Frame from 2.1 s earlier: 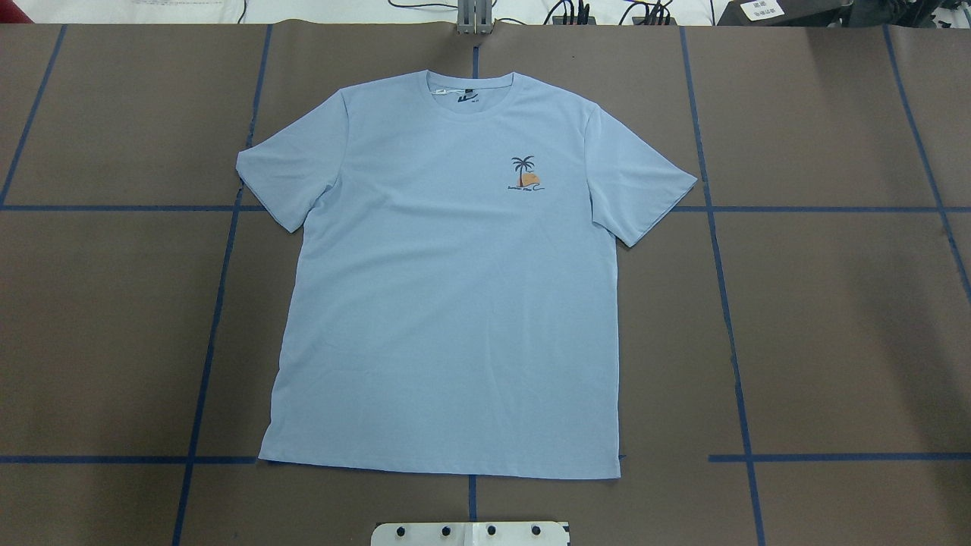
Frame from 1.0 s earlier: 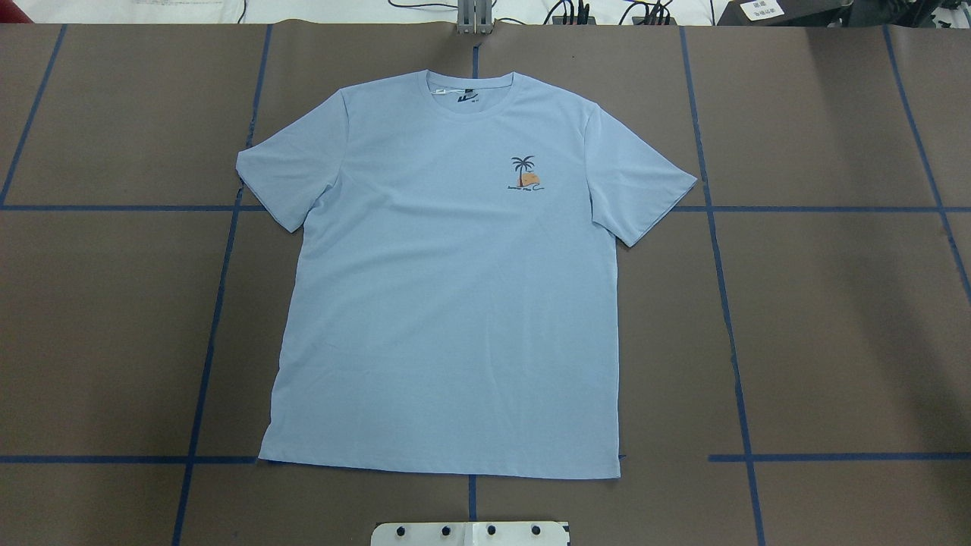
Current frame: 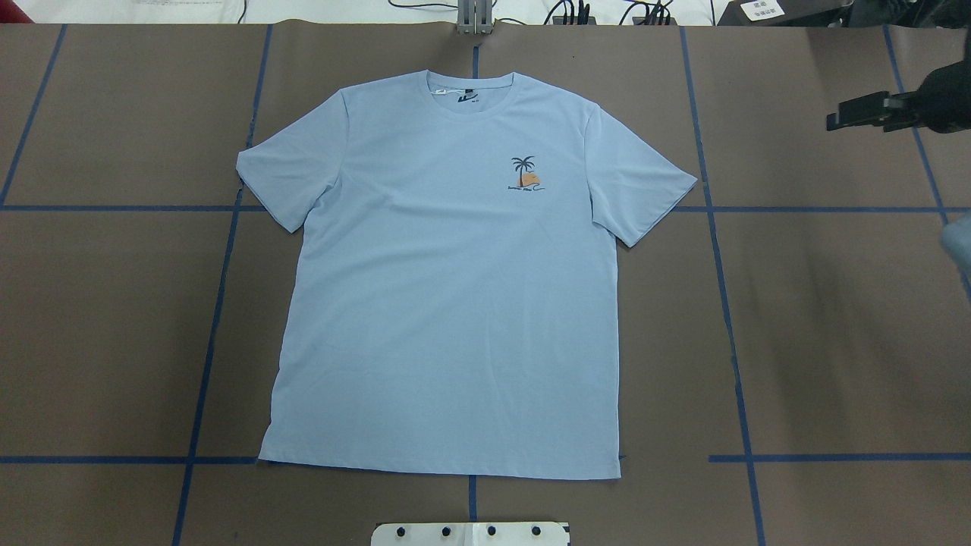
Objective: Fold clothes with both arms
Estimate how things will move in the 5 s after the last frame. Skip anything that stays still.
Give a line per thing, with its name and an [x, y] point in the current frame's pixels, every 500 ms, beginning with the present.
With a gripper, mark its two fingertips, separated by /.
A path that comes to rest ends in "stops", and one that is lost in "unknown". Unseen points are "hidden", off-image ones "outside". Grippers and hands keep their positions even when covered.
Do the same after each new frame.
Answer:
robot's right gripper: [826, 124]/[879, 125] [691, 154]/[736, 157] [675, 175]/[704, 176] [678, 181]/[703, 181] [680, 176]/[682, 177] [649, 147]/[650, 148] [603, 142]/[604, 142] [569, 142]/[570, 143] [550, 136]/[551, 136] [537, 143]/[537, 143] [525, 148]/[529, 149]

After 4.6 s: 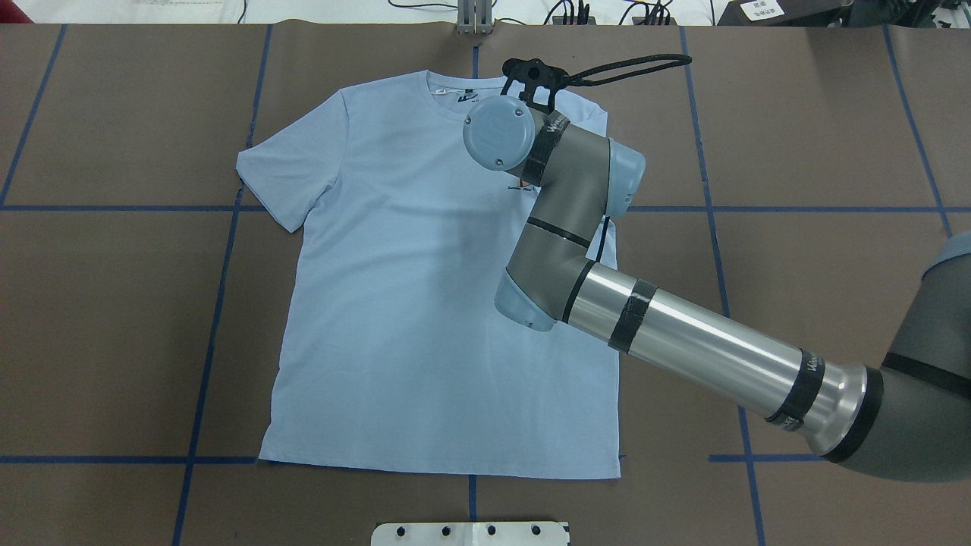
robot's left gripper: outside outside outside [32, 70]/[86, 91] [159, 93]/[205, 102] [208, 121]/[232, 123] [229, 138]/[247, 140] [236, 153]/[252, 155] [239, 159]/[252, 161] [248, 164]/[253, 164] [275, 150]/[276, 150]
robot's right gripper: [533, 146]/[534, 146] [519, 144]/[528, 146] [508, 105]/[558, 110] [642, 65]/[702, 59] [812, 54]/[868, 40] [871, 60]/[926, 45] stops

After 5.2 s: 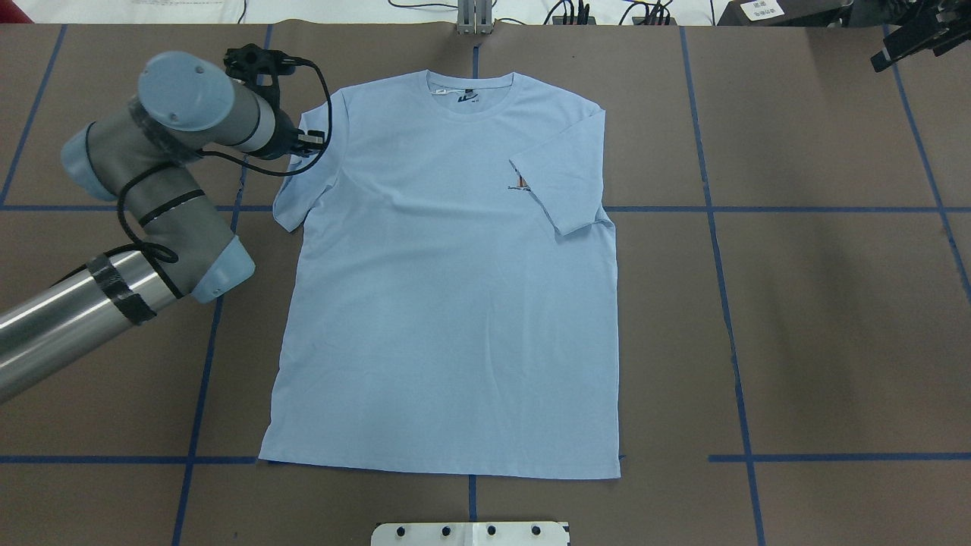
robot's left gripper: [305, 151]/[306, 151] [364, 158]/[365, 158] [382, 163]/[383, 163] [362, 163]/[396, 164] [312, 189]/[367, 193] [279, 257]/[334, 259] [268, 338]/[311, 332] [243, 392]/[284, 387] [251, 423]/[287, 421] [257, 437]/[289, 435] [260, 447]/[290, 445]
robot's right gripper: [876, 65]/[931, 50] [876, 66]/[931, 51] [876, 67]/[931, 52] [828, 79]/[884, 71] [727, 171]/[790, 178] [664, 291]/[722, 313] [643, 384]/[693, 412] [636, 403]/[686, 431] stops

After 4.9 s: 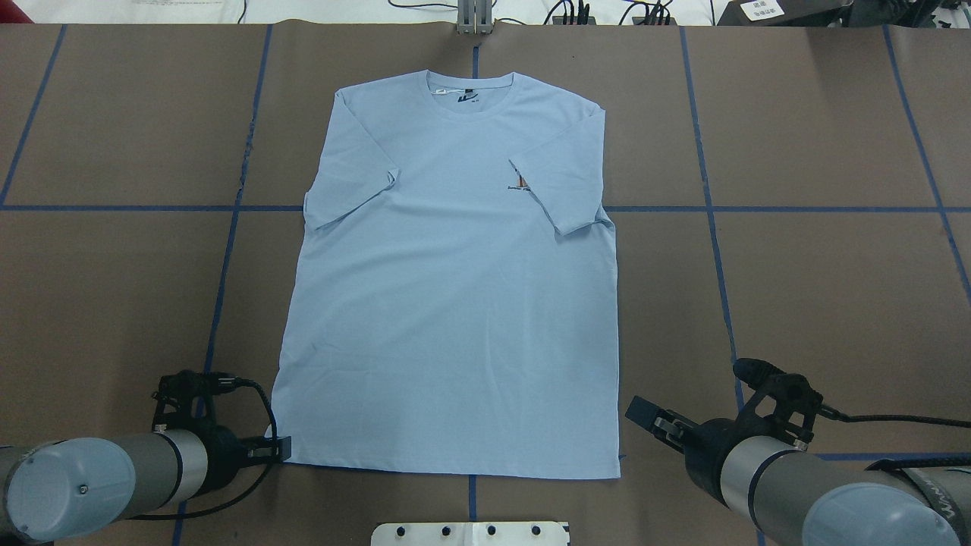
robot's left gripper: [260, 446]/[290, 444] [267, 447]/[285, 446] [277, 446]/[280, 446] [287, 445]/[287, 445] stops
robot's right gripper: [633, 408]/[683, 436] [632, 410]/[683, 438] [620, 421]/[668, 448] [598, 450]/[636, 477] [602, 461]/[638, 485] [604, 462]/[634, 482] [606, 462]/[630, 478] [608, 460]/[629, 474] [601, 458]/[621, 471] stops

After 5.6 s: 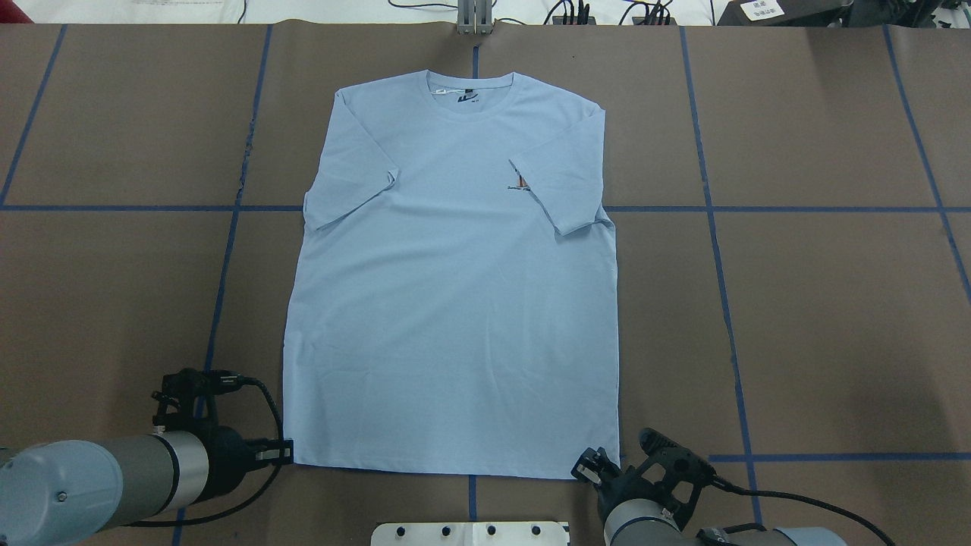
light blue T-shirt: [458, 282] [458, 282] [458, 282] [460, 282] [470, 327] [467, 367] [465, 342] [461, 268] [461, 262] [463, 256] [463, 253]
robot's left gripper: [290, 445]/[291, 445] [290, 445]/[291, 445] [290, 445]/[291, 445] [293, 446]/[294, 446] [267, 480]/[267, 480] [243, 472]/[244, 472] [269, 325]/[271, 325] [288, 216]/[289, 216] [313, 176]/[314, 176] stops
robot's right gripper: [599, 454]/[627, 471] [600, 460]/[624, 474] [609, 464]/[617, 469] [620, 453]/[621, 453] [685, 469]/[687, 470] [689, 435]/[691, 435] [662, 313]/[663, 314] [621, 212]/[623, 213] [602, 172]/[603, 172] [607, 162]/[608, 163] [610, 161]/[611, 162]

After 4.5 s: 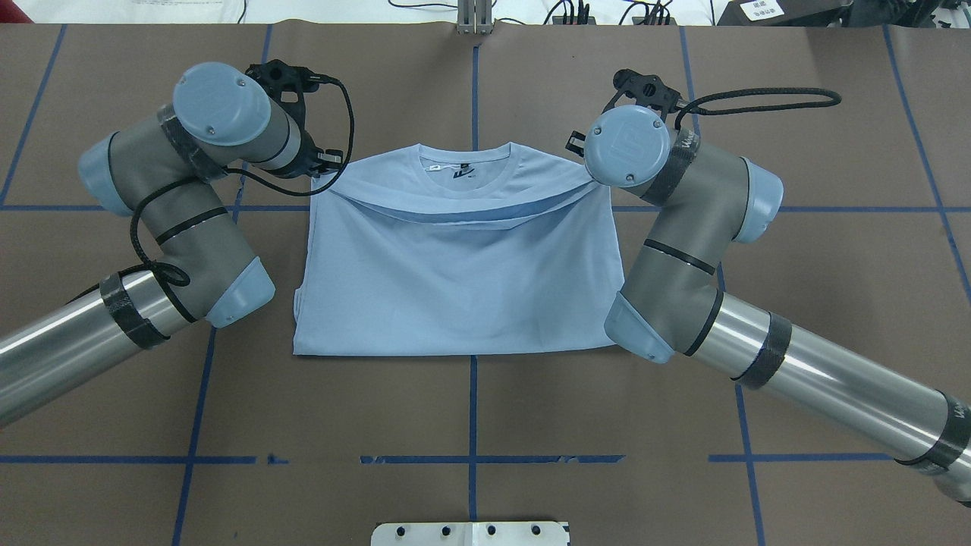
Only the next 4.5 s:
robot's left gripper: [316, 172]/[317, 172] [316, 172]/[316, 172] [315, 168]/[316, 168] [308, 167]/[319, 168] [277, 181]/[326, 188] [266, 268]/[320, 274] [282, 320]/[322, 322] [294, 332]/[319, 333] [300, 337]/[316, 338] [308, 340]/[309, 340]
robot's right gripper: [607, 162]/[608, 163] [610, 161]/[611, 162] [619, 158]/[620, 159] [614, 158]/[623, 163] [597, 146]/[645, 158] [606, 145]/[661, 156] stops

